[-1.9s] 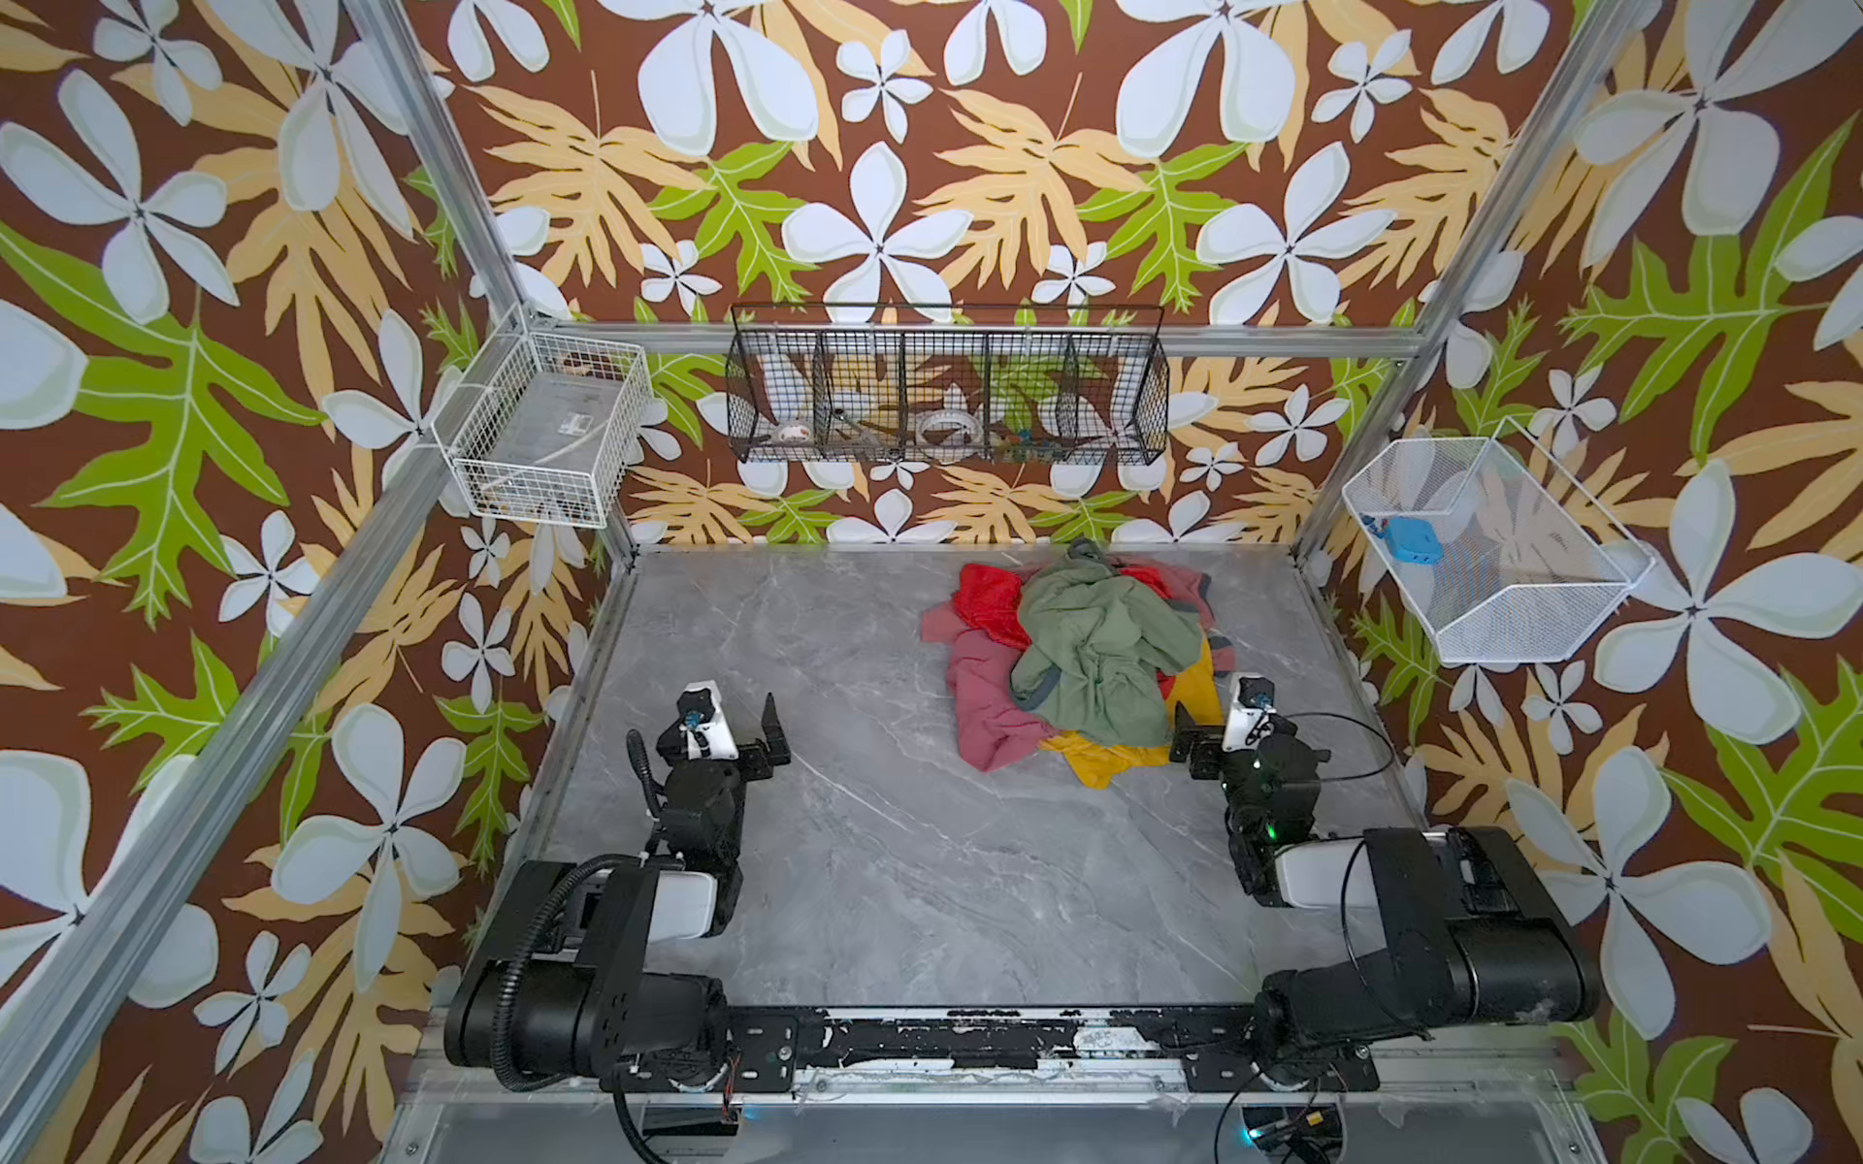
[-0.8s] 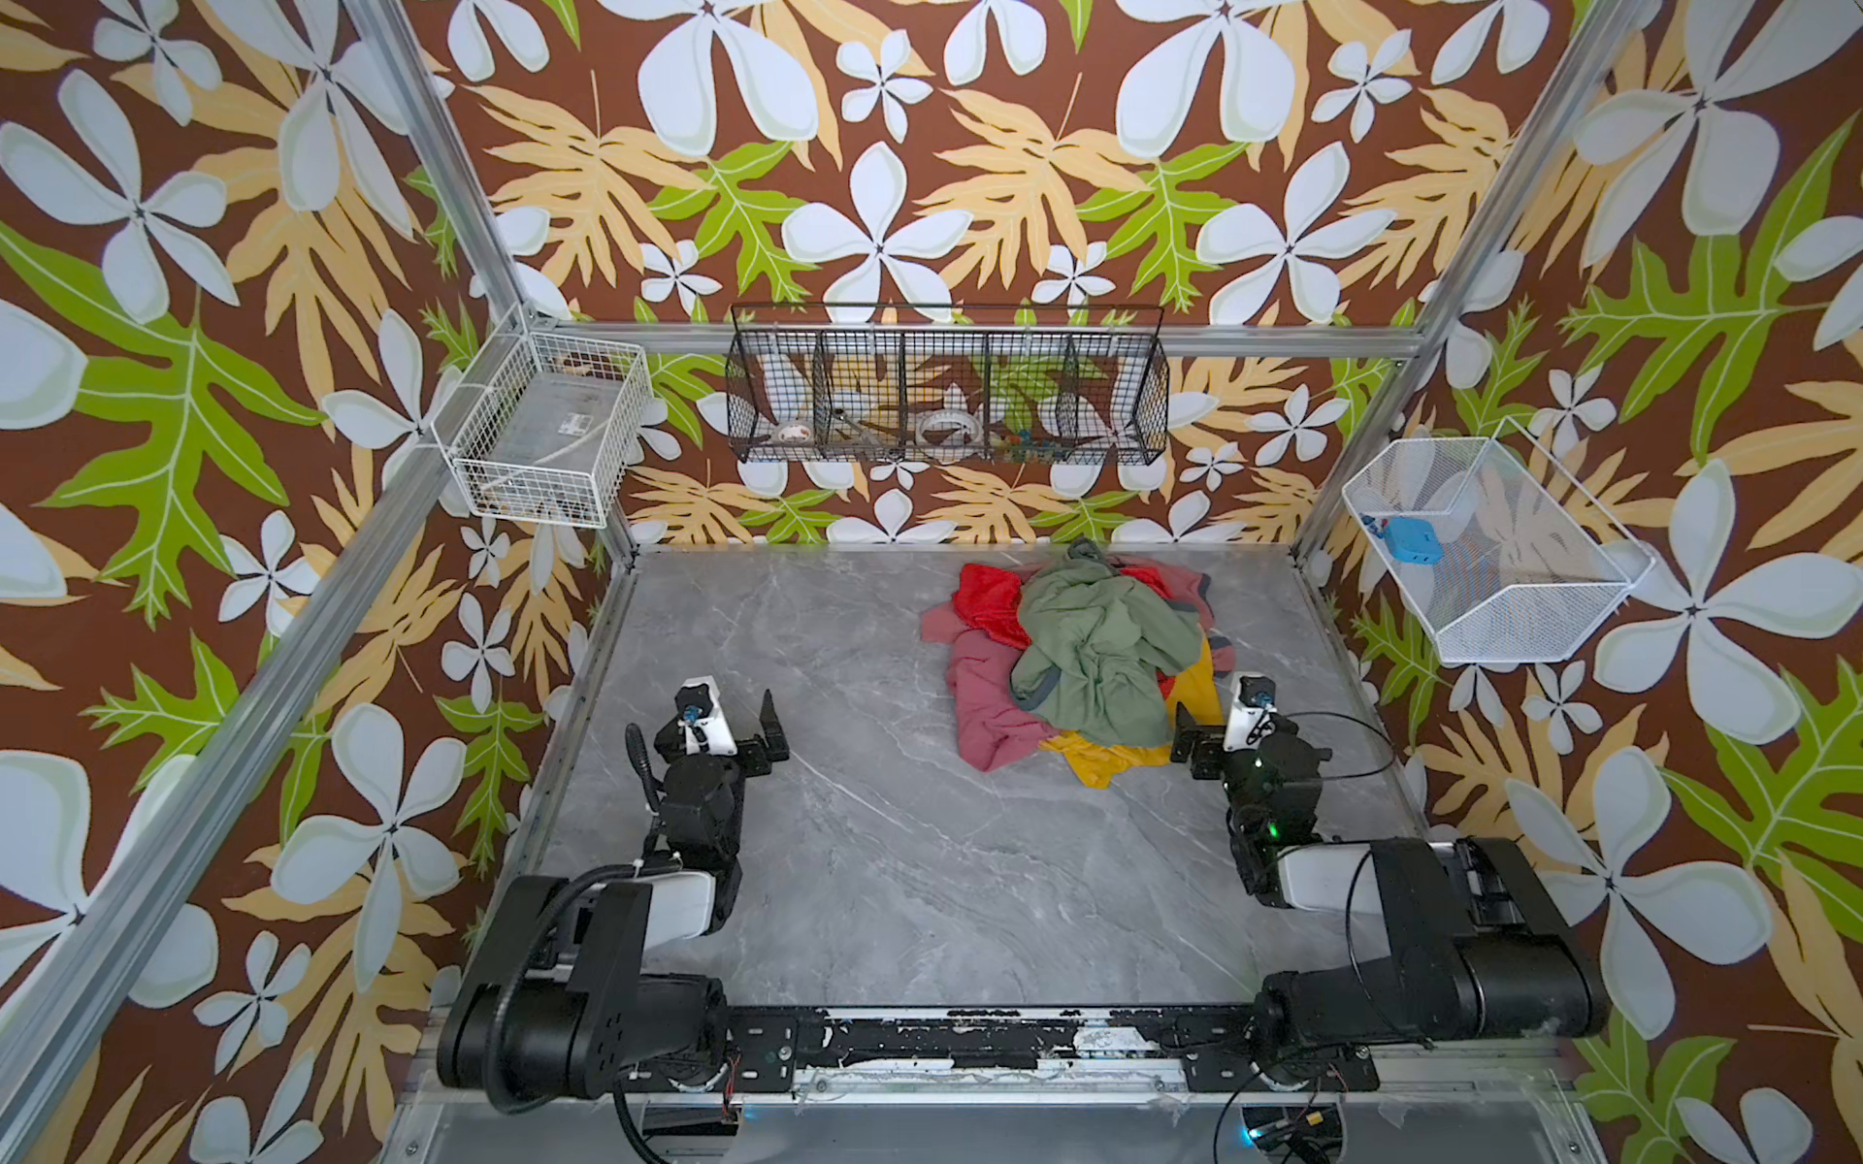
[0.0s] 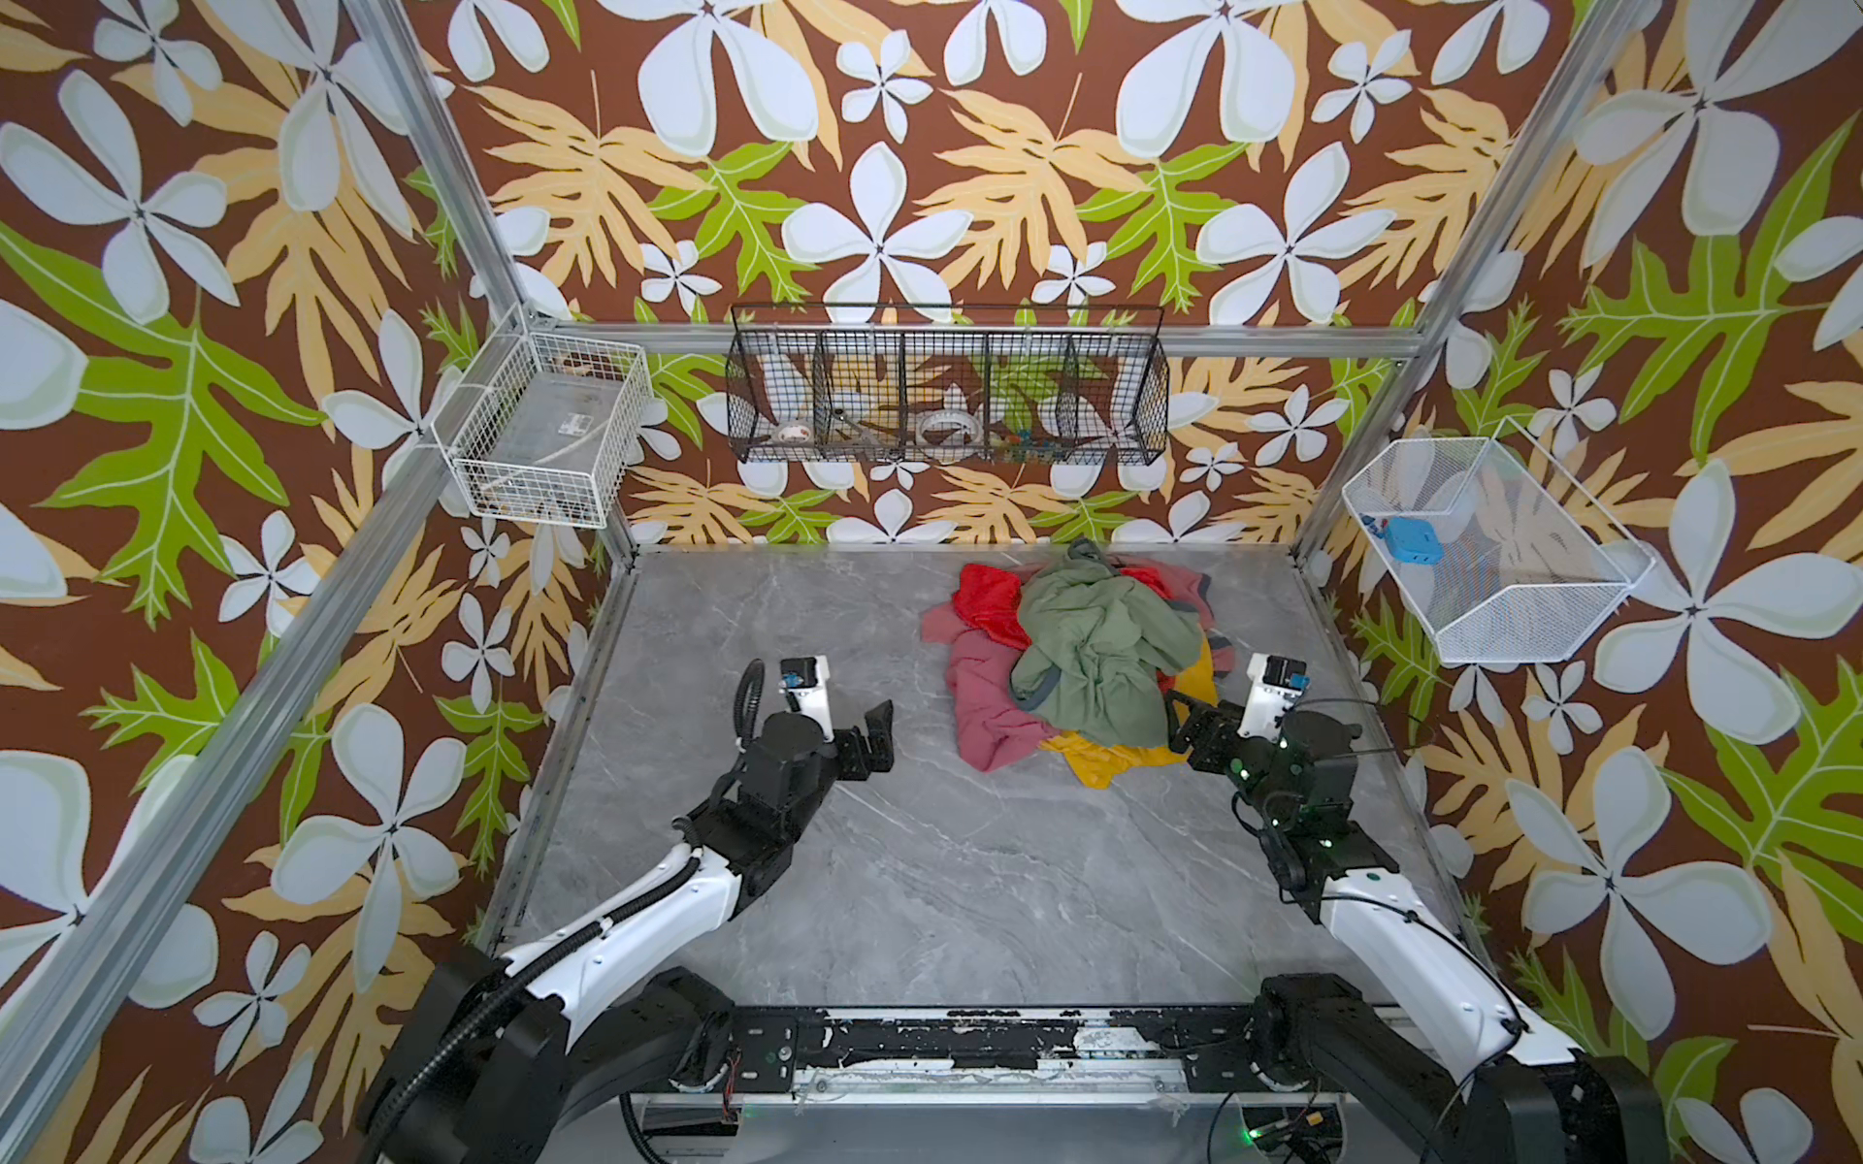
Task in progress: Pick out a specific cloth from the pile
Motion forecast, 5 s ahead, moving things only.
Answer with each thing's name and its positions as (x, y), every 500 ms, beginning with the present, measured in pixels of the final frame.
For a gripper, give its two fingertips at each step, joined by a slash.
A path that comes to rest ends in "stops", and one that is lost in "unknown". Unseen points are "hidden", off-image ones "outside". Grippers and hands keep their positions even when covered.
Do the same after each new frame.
dusty pink cloth: (998, 698) (998, 698) (998, 698) (998, 698) (998, 698) (1001, 693) (1004, 684) (992, 686) (997, 689) (989, 683) (941, 705)
robot's left gripper: (819, 705)/(889, 704) (968, 710)/(1031, 739) (999, 719)/(1051, 746) (995, 721)/(1036, 739) (1019, 726)/(1023, 728) (1018, 692)/(1021, 694) (999, 658)/(1003, 660) (964, 635)/(968, 637) (975, 617)/(980, 619) (981, 591)/(985, 594) (978, 580)/(983, 583)

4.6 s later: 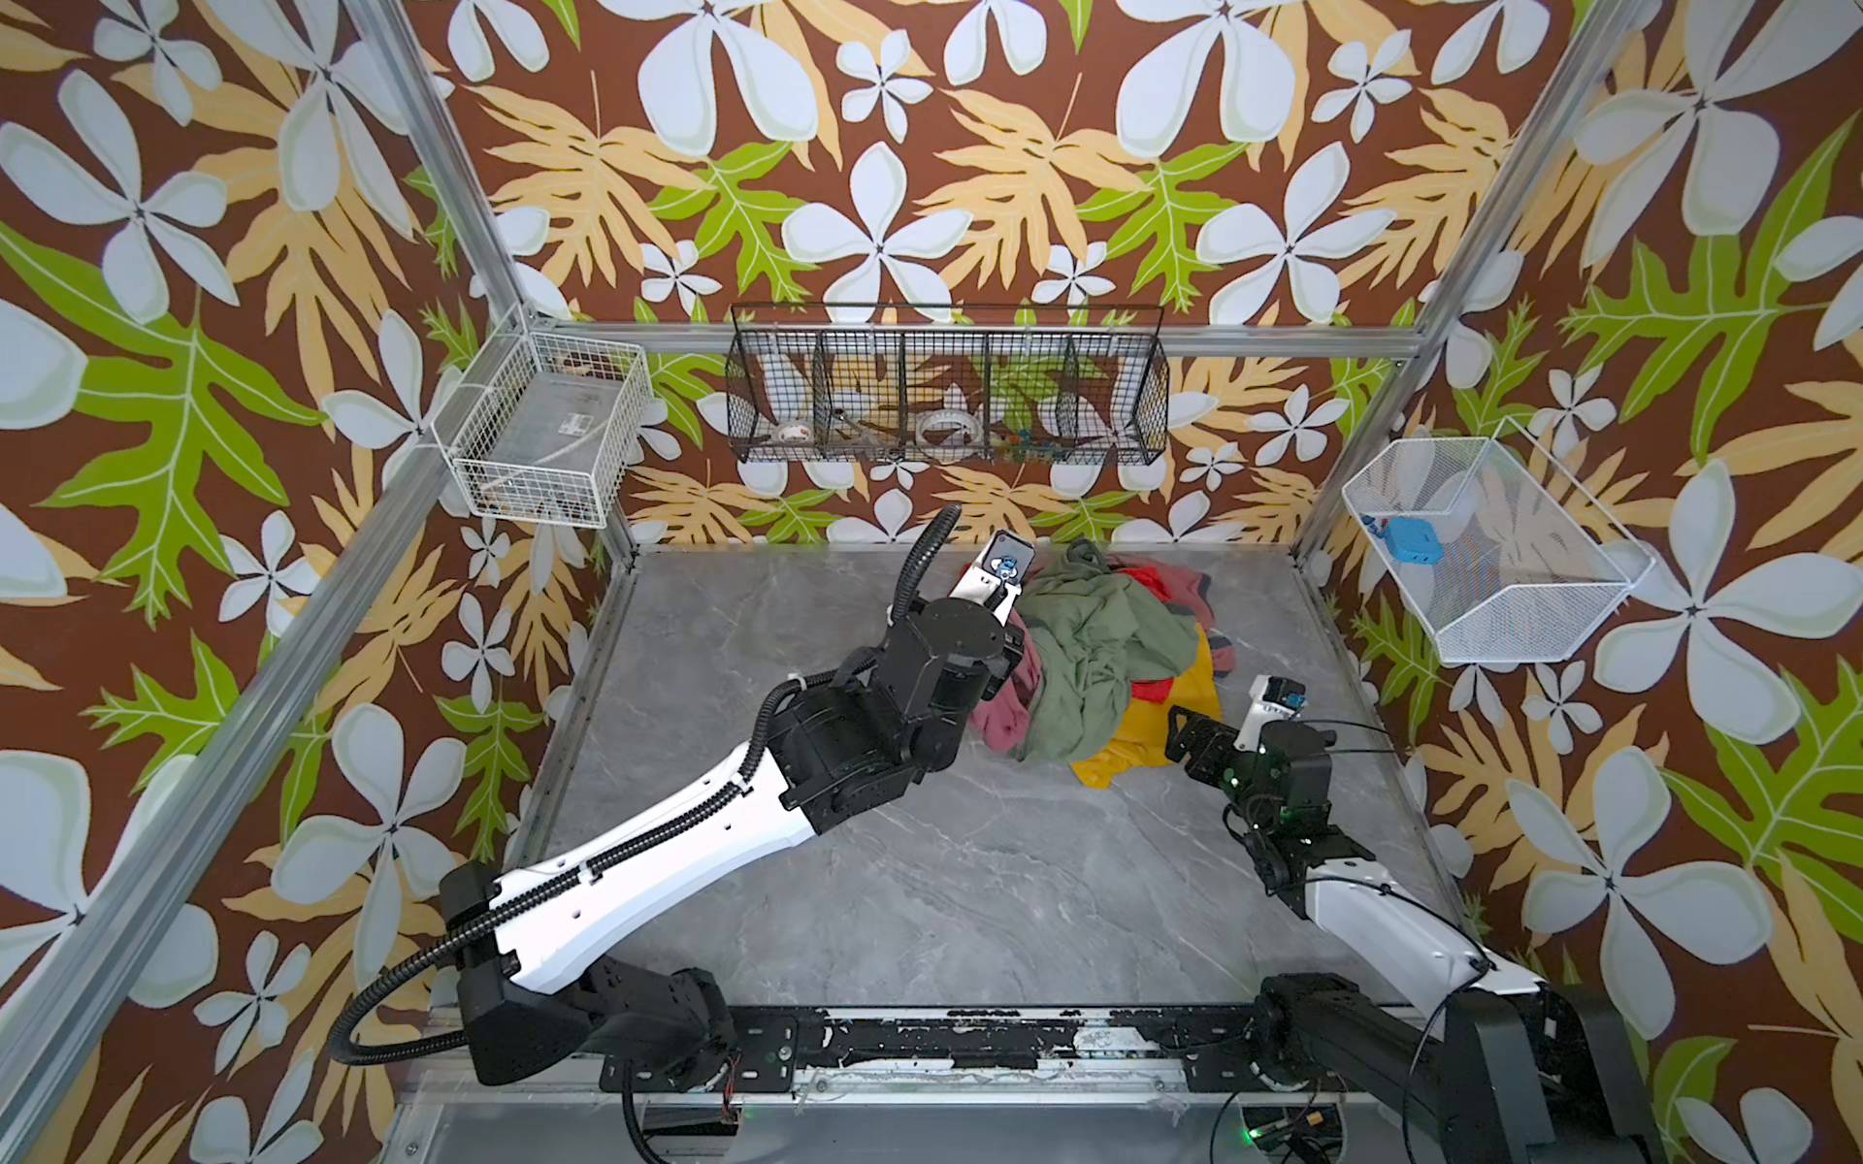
dusty pink cloth: (987, 681) (930, 711) (873, 742) (859, 765) (872, 783) stops
robot's left gripper: (977, 586)/(982, 588) (965, 570)/(971, 573) (863, 592)/(868, 594) (854, 621)/(858, 623) (851, 708)/(856, 708) (838, 797)/(842, 796) (829, 850)/(861, 845) (826, 827)/(895, 828) (849, 792)/(930, 813) (862, 813)/(929, 848) (876, 822)/(935, 851)

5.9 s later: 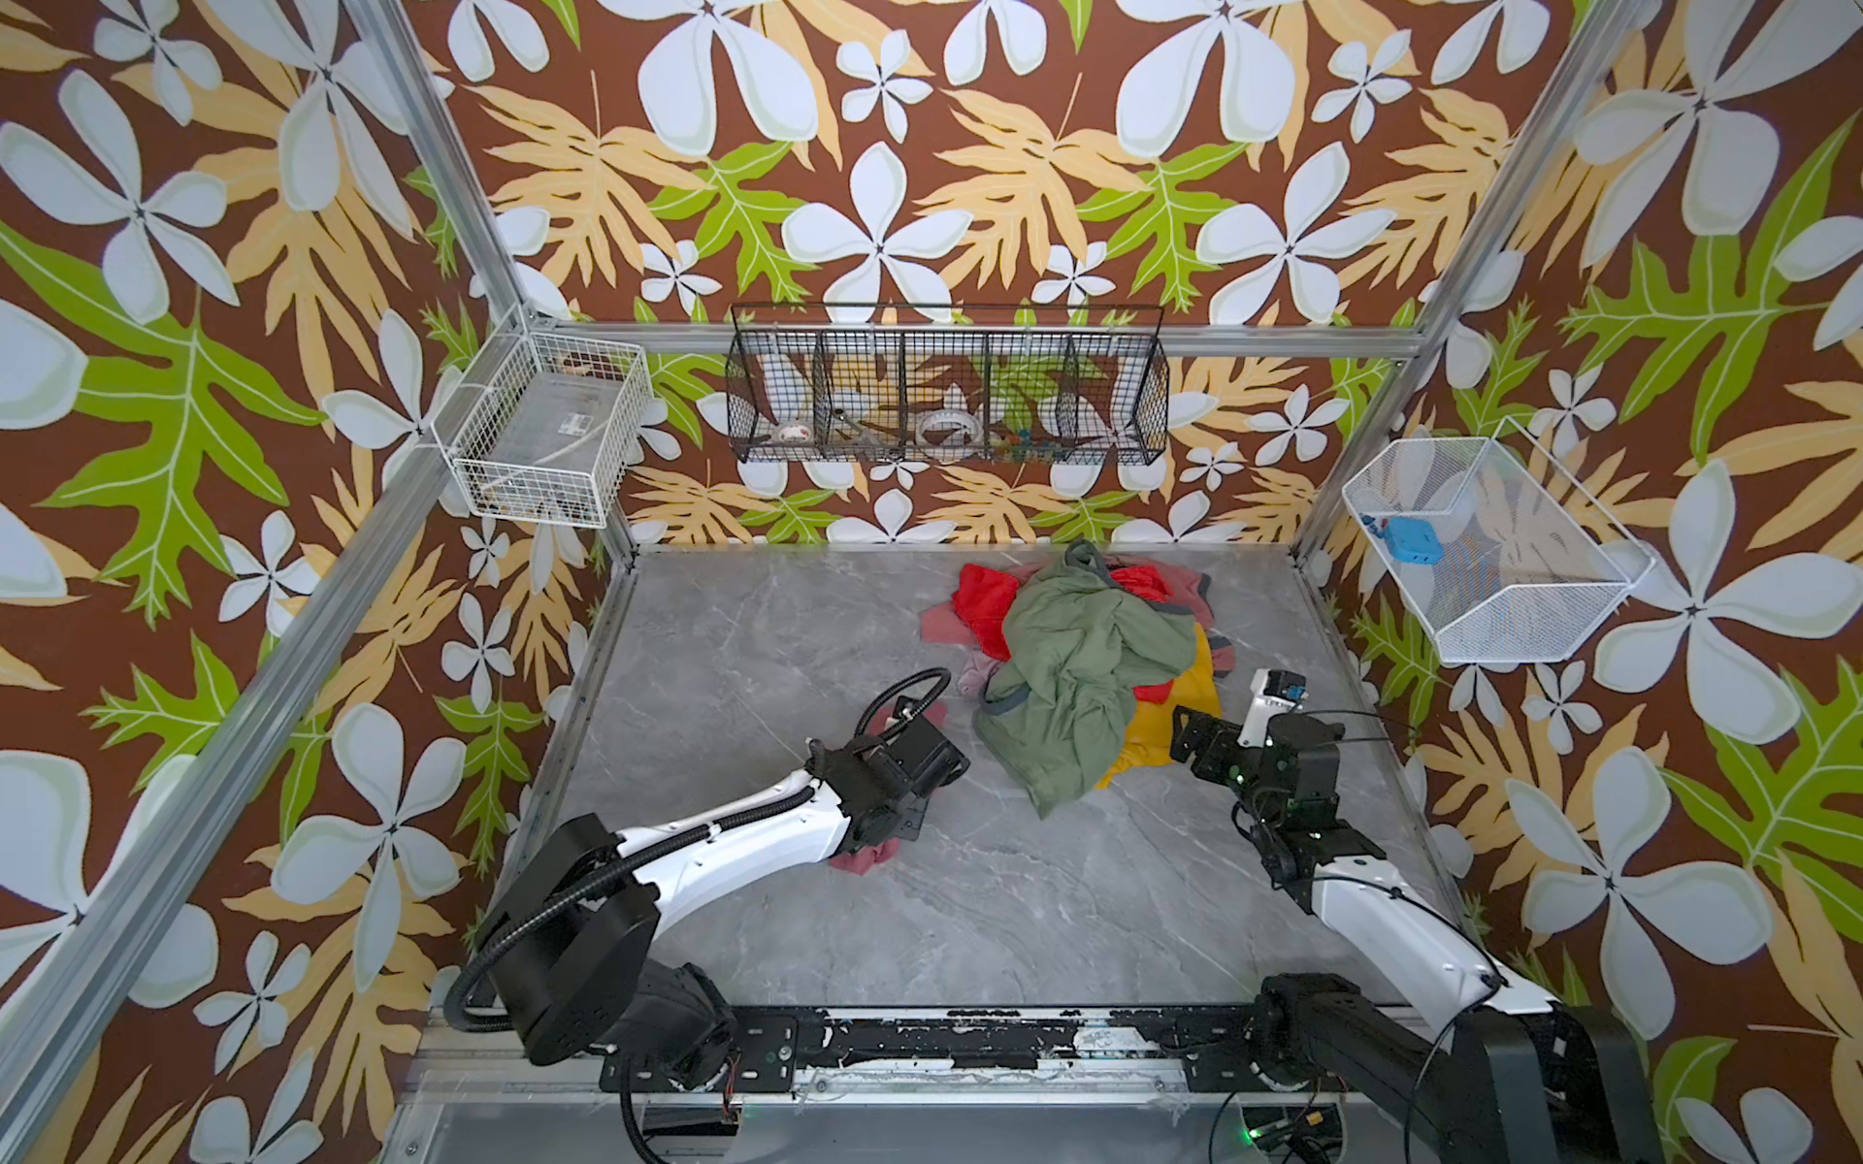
dusty pink cloth: (867, 780) (824, 741) (769, 667) (771, 669) (777, 686) (790, 707) (795, 722) (795, 726) (789, 720) (781, 706) (777, 694)
robot's left gripper: (881, 791)/(889, 794) (828, 703)/(838, 705) (741, 641)/(752, 641) (730, 621)/(739, 621) (760, 667)/(768, 667) (777, 716)/(811, 712) (773, 716)/(822, 710) (788, 697)/(818, 695) (799, 714)/(821, 713) (780, 684)/(803, 682) (764, 665)/(822, 658)

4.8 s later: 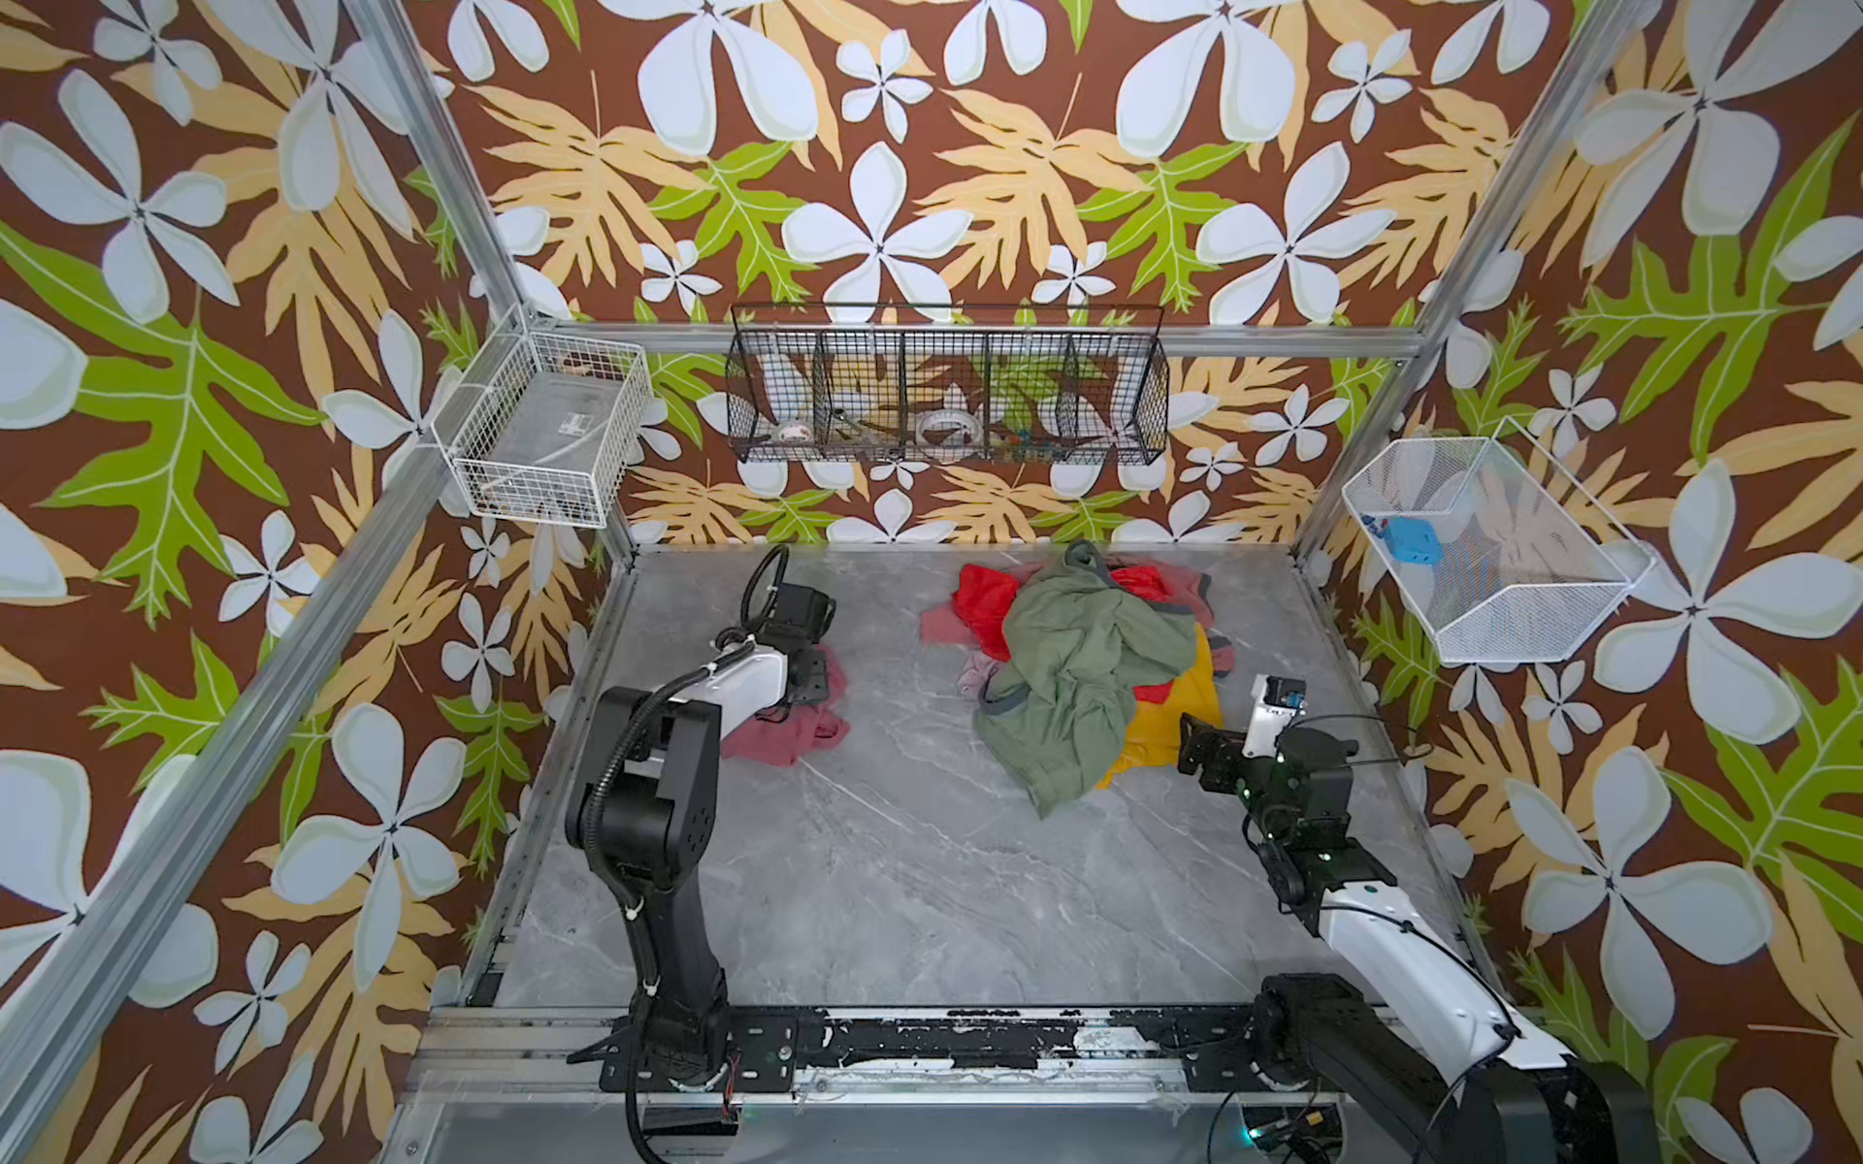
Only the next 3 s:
robot's left gripper: (767, 685)/(808, 682) (748, 670)/(822, 660) (691, 716)/(769, 694) (682, 722)/(760, 700) (660, 740)/(736, 715) (683, 714)/(757, 699) (688, 711)/(763, 699)

